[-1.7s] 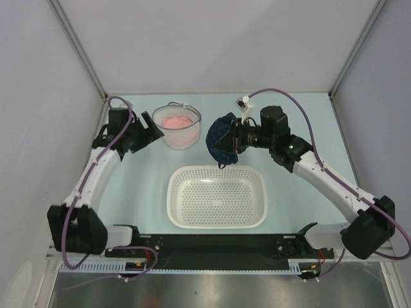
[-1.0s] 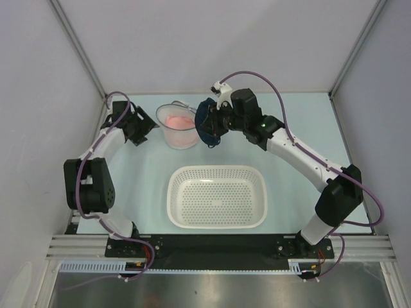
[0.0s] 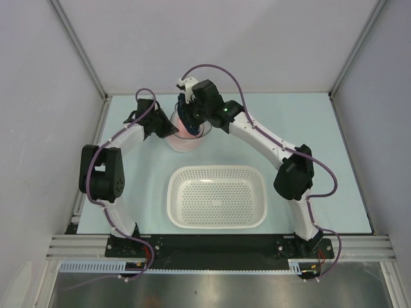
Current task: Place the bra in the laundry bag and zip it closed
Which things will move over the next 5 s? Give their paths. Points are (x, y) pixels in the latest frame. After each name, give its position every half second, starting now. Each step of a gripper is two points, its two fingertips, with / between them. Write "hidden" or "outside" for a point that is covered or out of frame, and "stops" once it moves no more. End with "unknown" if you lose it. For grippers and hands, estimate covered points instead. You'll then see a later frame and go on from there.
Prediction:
navy blue bra: (187, 116) (186, 121) (190, 124) hidden hidden (191, 133) (190, 127) (186, 128) (185, 129) (186, 130) (187, 131)
white mesh laundry bag: (189, 129) (190, 133) (190, 134) stops
robot's left gripper: (178, 130)/(178, 130) (181, 135)/(181, 135) (181, 136)/(181, 136) (182, 135)/(182, 135) (181, 137)/(181, 137) (181, 135)/(181, 135) (179, 133)/(179, 133) (167, 136)/(179, 129) (169, 111)/(186, 107) (169, 124)/(186, 121) (181, 128)/(184, 128)
robot's right gripper: (185, 120)/(187, 119) (184, 123)/(185, 122) (183, 129)/(184, 128) (194, 128)/(196, 127) (192, 135)/(199, 128) (186, 136)/(202, 124) (191, 129)/(208, 122) (203, 124)/(217, 126) (202, 126)/(214, 128) (200, 128)/(211, 130) (201, 129)/(207, 130)

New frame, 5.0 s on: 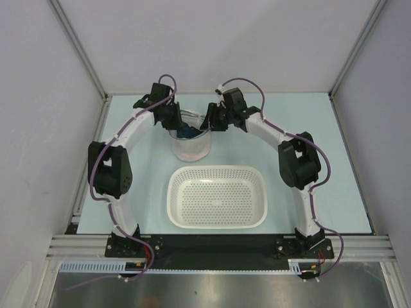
robot's left gripper: (181, 128)/(184, 128) (188, 123)/(188, 123) (184, 126)/(192, 126) (164, 111)/(184, 110) (163, 110)/(177, 99) (177, 110)/(187, 97) (186, 105)/(186, 105) (168, 103)/(181, 97) (165, 130)/(177, 124) (158, 128)/(170, 120) (152, 135)/(164, 125)
robot's right gripper: (201, 129)/(207, 130) (206, 131)/(207, 131) (206, 131)/(207, 131) (200, 131)/(209, 132) (211, 108)/(224, 120) (204, 114)/(211, 130) (201, 108)/(205, 120) (204, 111)/(205, 112) (194, 113)/(196, 112) (190, 129)/(201, 117) (208, 138)/(225, 124)

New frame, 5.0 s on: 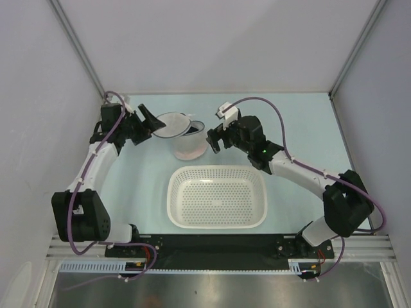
white mesh laundry bag: (184, 135) (186, 134) (193, 134) (196, 137) (194, 135) (195, 135) (195, 135) (197, 133) (197, 133) (197, 133) (195, 130)
robot's left gripper: (152, 135)/(164, 125) (158, 135)/(166, 128) (181, 128)/(181, 128) (184, 138)/(184, 138) (181, 132)/(181, 132) (181, 132)/(181, 132) (181, 132)/(184, 130) (163, 126)/(168, 122) (181, 122)/(185, 119) (181, 122)/(188, 118) (185, 118)/(185, 118)
robot's right gripper: (208, 138)/(225, 124) (204, 113)/(219, 113) (203, 132)/(209, 135) (206, 117)/(216, 120) (209, 129)/(217, 131) (209, 131)/(215, 133) (210, 136)/(211, 136) (213, 132)/(213, 132) stops

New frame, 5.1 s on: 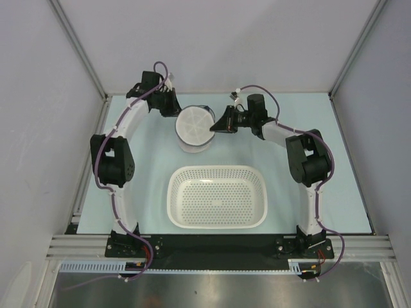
white mesh laundry bag: (195, 129) (198, 129) (197, 133) (199, 138) (198, 136) (201, 136) (201, 129) (204, 131) (206, 128) stops
robot's left gripper: (184, 115)/(184, 115) (181, 119)/(181, 119) (178, 117)/(178, 117) (178, 119)/(178, 119) (180, 107)/(180, 107) (182, 115)/(182, 115) (184, 133)/(184, 133) (170, 122)/(183, 119) (196, 143)/(207, 140) (199, 134)/(201, 133) (197, 122)/(197, 122)
robot's right gripper: (210, 130)/(211, 130) (213, 123)/(214, 124) (215, 130)/(216, 130) (214, 132)/(215, 132) (217, 125)/(218, 125) (218, 136)/(219, 136) (218, 136)/(219, 137) (218, 134)/(219, 134) (218, 131)/(219, 131) (218, 131)/(220, 136) (219, 127)/(222, 130)

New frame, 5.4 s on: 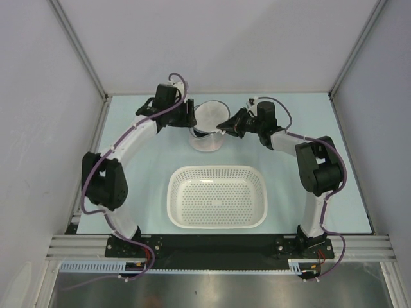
white mesh laundry bag: (209, 126) (211, 126) (211, 126) (211, 126) (211, 127) (212, 130) (213, 133) (214, 137) (215, 139) (214, 137) (214, 135)
robot's left gripper: (184, 122)/(196, 123) (203, 139)/(215, 140) (203, 136)/(211, 137) (204, 131)/(211, 132) (205, 131)/(205, 131) (195, 131)/(195, 131) (206, 140)/(206, 140) (212, 142)/(212, 142) (218, 149)/(218, 149) (217, 149)/(217, 149) (198, 142)/(198, 142)
robot's right gripper: (218, 127)/(219, 127) (216, 128)/(216, 129) (214, 126)/(214, 127) (214, 126)/(214, 127) (215, 127)/(215, 128) (216, 121)/(216, 121) (221, 130)/(231, 140) (220, 134)/(233, 148) (219, 137)/(226, 150) (220, 141)/(220, 141) (219, 127)/(220, 127)

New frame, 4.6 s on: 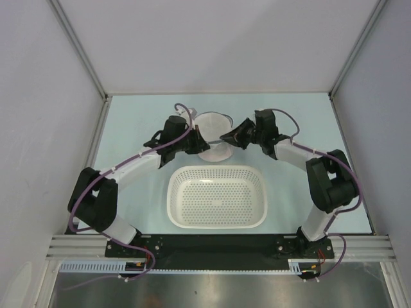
robot's left gripper: (208, 146)/(208, 146) (207, 143)/(207, 143) (218, 145)/(218, 145) (221, 148)/(221, 148) (199, 142)/(199, 142) (214, 143)/(214, 143) (217, 145)/(217, 145) (193, 140)/(193, 140) (216, 146)/(216, 146) (219, 144)/(219, 144) (206, 141)/(206, 141)
robot's right gripper: (222, 137)/(222, 137) (218, 123)/(222, 127) (227, 129)/(243, 140) (224, 139)/(225, 141) (225, 128)/(225, 128) (224, 125)/(239, 135) (217, 135)/(223, 140) (219, 130)/(219, 130) (217, 125)/(231, 136) (217, 133)/(228, 142) (220, 133)/(220, 133)

